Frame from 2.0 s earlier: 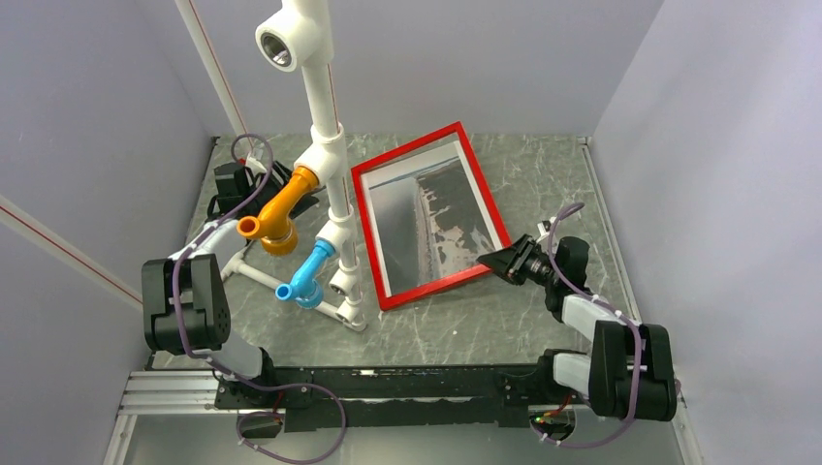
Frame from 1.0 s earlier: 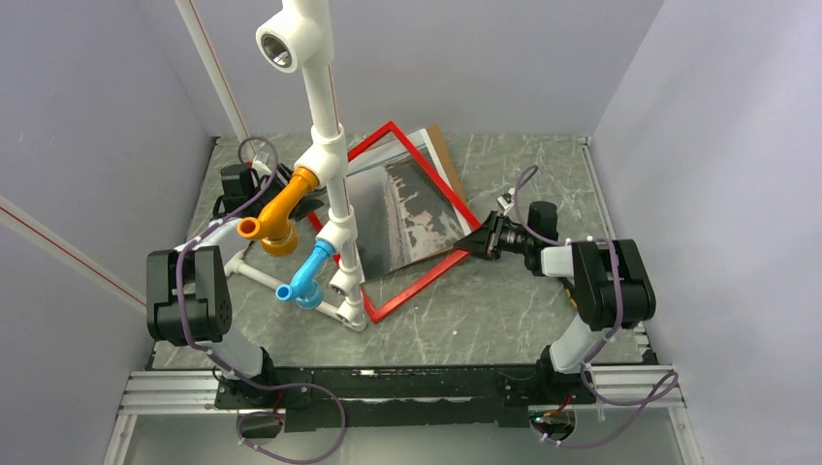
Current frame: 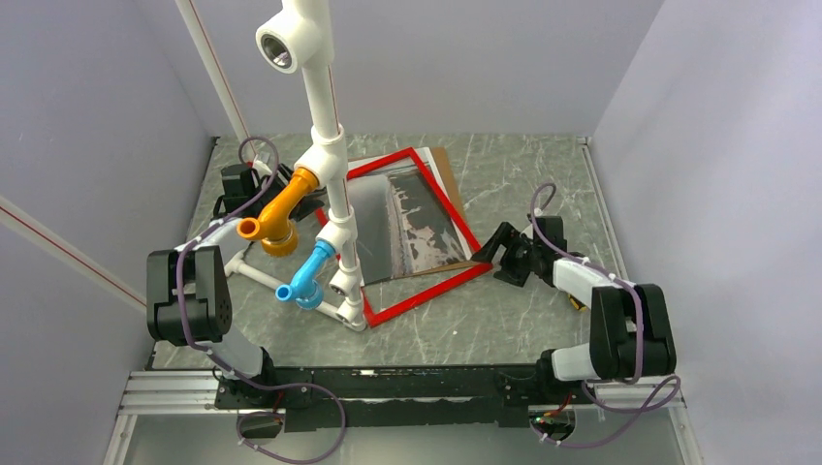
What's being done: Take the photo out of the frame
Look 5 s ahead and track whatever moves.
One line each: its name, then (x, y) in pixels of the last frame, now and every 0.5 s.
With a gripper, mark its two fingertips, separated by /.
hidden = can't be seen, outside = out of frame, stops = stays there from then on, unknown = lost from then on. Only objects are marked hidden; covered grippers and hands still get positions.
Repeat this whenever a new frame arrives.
red picture frame: (397, 231) (397, 231) (397, 231) (397, 231) (397, 231) (397, 231) (397, 231) (397, 231) (400, 230) (437, 212) (469, 210)
black and yellow screwdriver: (564, 284) (564, 284) (564, 281) (562, 282) (552, 286) (537, 307) stops
silver wrench: hidden hidden (570, 268) (573, 275) (571, 284) (567, 298) stops
robot's right gripper: (473, 257)/(494, 274) (506, 231)/(534, 245) (525, 209)/(548, 224) (537, 221)/(561, 238) (528, 247)/(551, 265) (513, 262)/(540, 280) (448, 223)/(469, 219) (455, 223)/(462, 221) (457, 220)/(463, 217) (502, 195)/(510, 193) (538, 205)/(550, 205)

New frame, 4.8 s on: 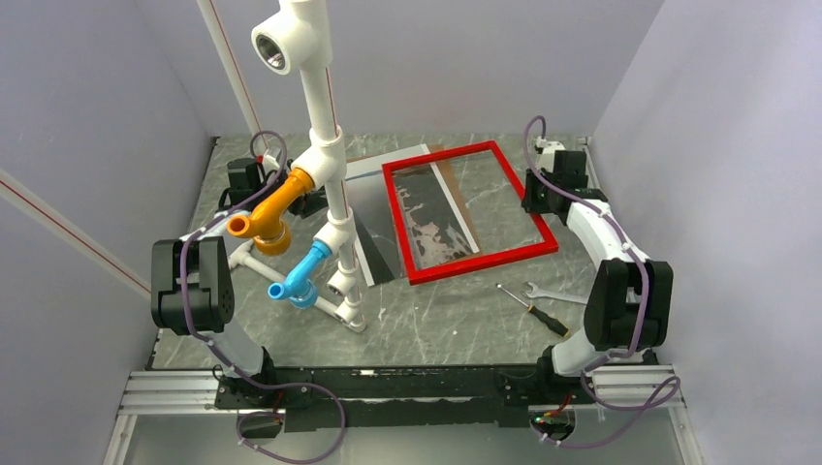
red picture frame: (461, 209) (485, 212) (480, 212) (477, 209) (530, 207) (550, 203) stops
robot's left gripper: (331, 201)/(336, 187) (335, 203)/(341, 189) (378, 223)/(383, 213) (378, 238)/(384, 227) (376, 241)/(382, 229) (370, 241)/(379, 230) (353, 223)/(364, 209) (340, 233)/(356, 215) (343, 238)/(358, 218) stops
robot's right gripper: (525, 204)/(532, 203) (513, 190)/(550, 188) (422, 218)/(449, 215) (428, 229)/(432, 228) (469, 214)/(475, 214) (491, 216)/(497, 215) (477, 208)/(507, 203) (444, 184)/(473, 178) (449, 191)/(477, 188) (439, 193)/(464, 195) (438, 198)/(461, 205)

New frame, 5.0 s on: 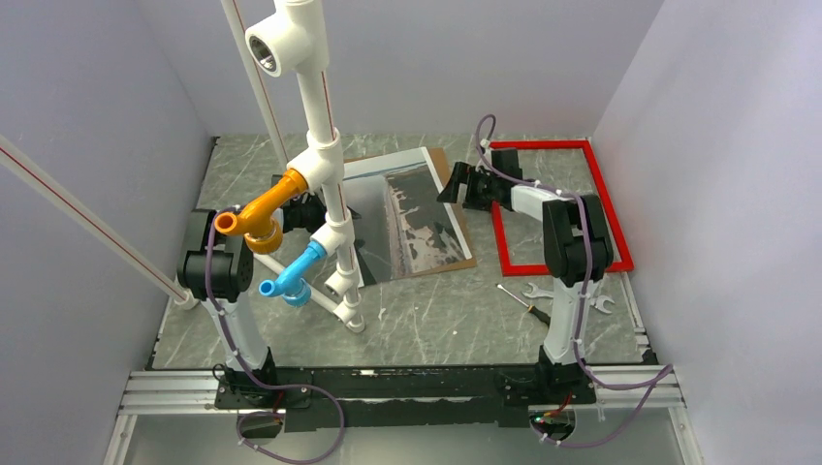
robot's left gripper: (347, 237)/(360, 217) (348, 237)/(361, 217) (349, 238)/(362, 218) (336, 236)/(353, 217) (331, 258)/(345, 246) (355, 269)/(368, 261) (358, 275)/(371, 265) (361, 275)/(372, 265) (361, 276)/(366, 270) (361, 270)/(367, 263) (359, 280)/(367, 269)
robot's right gripper: (439, 199)/(463, 205) (452, 223)/(480, 228) (454, 224)/(483, 228) (448, 236)/(482, 232) (420, 232)/(445, 231) (415, 243)/(438, 242) (413, 242)/(436, 241) stops

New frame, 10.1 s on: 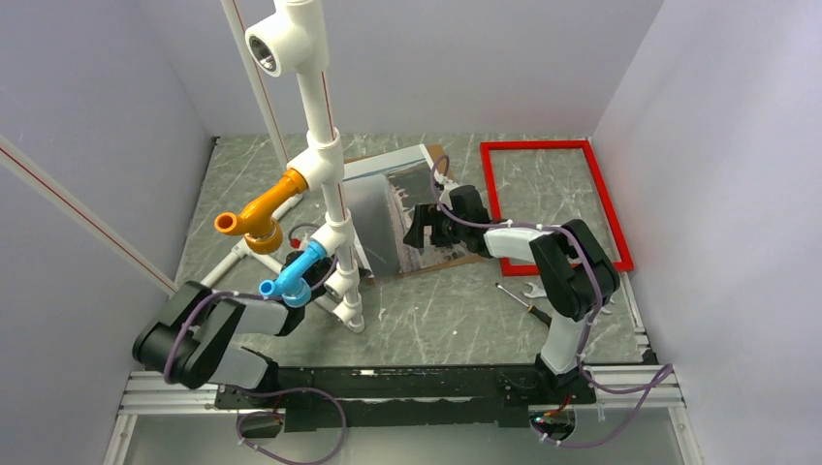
coastal landscape photo: (401, 211) (399, 209) (389, 227) (381, 232) (375, 234) (368, 240) (368, 242) (392, 176) (413, 124) (408, 170) (412, 214)
robot's left gripper: (369, 271)/(369, 271) (366, 258)/(366, 258) (365, 254)/(365, 254) (357, 256)/(357, 256) (351, 260)/(351, 260) (335, 251)/(347, 244) (283, 244)/(310, 233) (265, 259)/(295, 248) (273, 251)/(307, 242) (284, 237)/(309, 223) (311, 267)/(322, 247)
robot's right gripper: (404, 241)/(429, 238) (405, 240)/(433, 233) (404, 247)/(433, 234) (376, 279)/(398, 253) (355, 282)/(373, 263) (350, 269)/(350, 268) (352, 237)/(352, 236) (383, 171)/(383, 171) (422, 85)/(423, 85) (397, 218)/(397, 218) (403, 267)/(403, 267)

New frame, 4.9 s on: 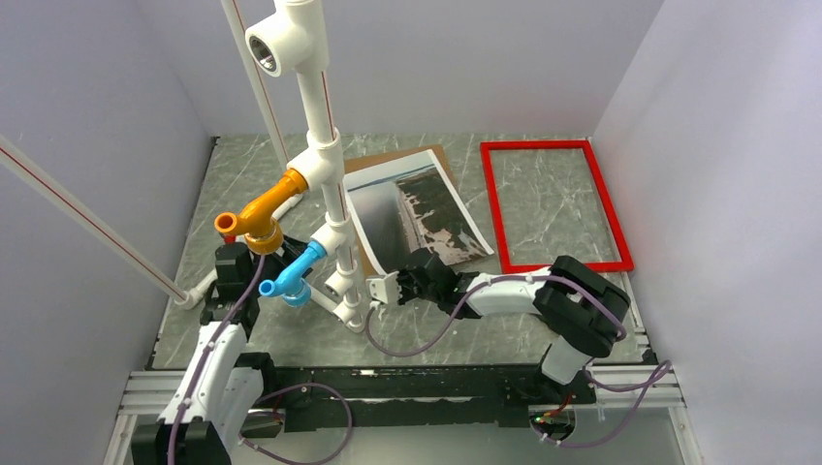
robot's left gripper: (310, 267)/(322, 247) (313, 249)/(323, 230) (316, 244)/(330, 224) (328, 228)/(347, 207) (333, 228)/(353, 205) (339, 215)/(359, 193) (342, 204)/(363, 185) (346, 190)/(368, 173) (335, 196)/(361, 181) (311, 219)/(338, 206) (271, 253)/(298, 249)
robot's right gripper: (403, 267)/(403, 267) (403, 270)/(403, 269) (408, 266)/(426, 231) (436, 177)/(466, 167) (447, 192)/(473, 190) (450, 211)/(477, 211) (448, 218)/(476, 222) (445, 224)/(472, 228) (461, 212)/(493, 216) (477, 225)/(512, 227) (500, 233)/(535, 233)

